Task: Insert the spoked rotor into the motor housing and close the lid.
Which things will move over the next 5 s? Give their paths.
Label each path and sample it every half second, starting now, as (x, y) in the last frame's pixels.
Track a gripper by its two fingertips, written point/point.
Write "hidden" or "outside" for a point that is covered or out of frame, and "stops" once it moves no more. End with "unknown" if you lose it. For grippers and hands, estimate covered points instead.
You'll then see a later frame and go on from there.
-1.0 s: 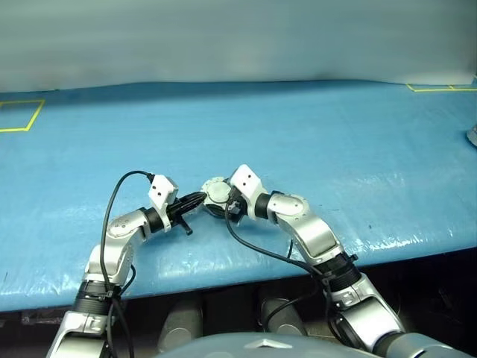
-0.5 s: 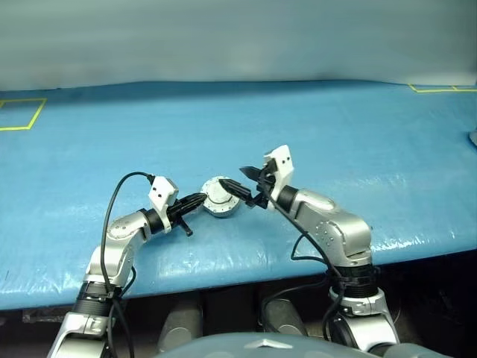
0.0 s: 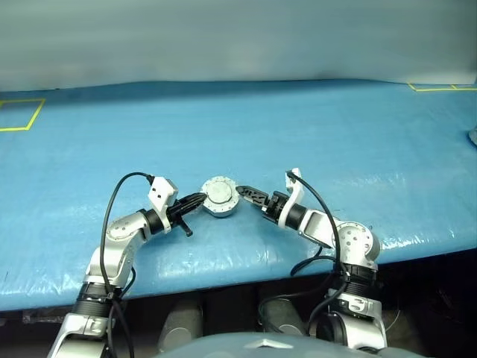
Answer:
round silver lid: (220, 194) (219, 194) (217, 193) (216, 191) (220, 166) (213, 155) (202, 164) (198, 170) (199, 176) (162, 159) (147, 154)
silver motor housing: (221, 199) (219, 198) (218, 198) (218, 195) (221, 170) (214, 159) (203, 167) (199, 172) (200, 178) (164, 162) (149, 158)
left gripper: (204, 194)/(207, 196) (203, 195)/(206, 197) (202, 195)/(204, 198) (200, 193)/(204, 195) (200, 190)/(210, 193) (204, 183)/(210, 179) (205, 175)/(207, 162) (203, 172)/(204, 158) (205, 176)/(205, 163) (169, 161)/(168, 147) (152, 157)/(155, 144)
right gripper: (236, 188)/(240, 194) (233, 189)/(237, 195) (231, 190)/(235, 196) (229, 187)/(234, 193) (236, 162)/(239, 170) (231, 150)/(234, 159) (220, 157)/(224, 167) (216, 162)/(220, 171) (217, 157)/(221, 169) (220, 171)/(233, 173) (219, 177)/(234, 176)

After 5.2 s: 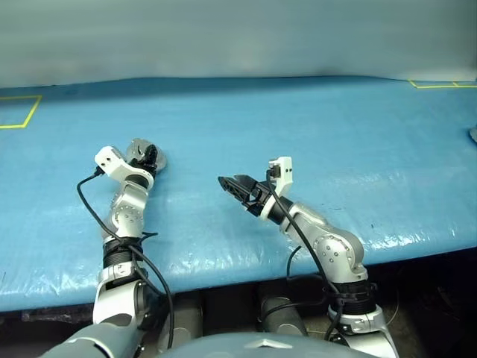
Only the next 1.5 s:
round silver lid: (145, 154) (136, 160) stops
silver motor housing: (147, 158) (138, 166) (134, 167) (138, 166)
left gripper: (148, 157)/(153, 145) (97, 160)/(116, 139) (177, 151)/(203, 171) (199, 182)/(219, 207)
right gripper: (218, 177)/(233, 176) (217, 176)/(233, 175) (241, 175)/(259, 164) (251, 193)/(271, 172)

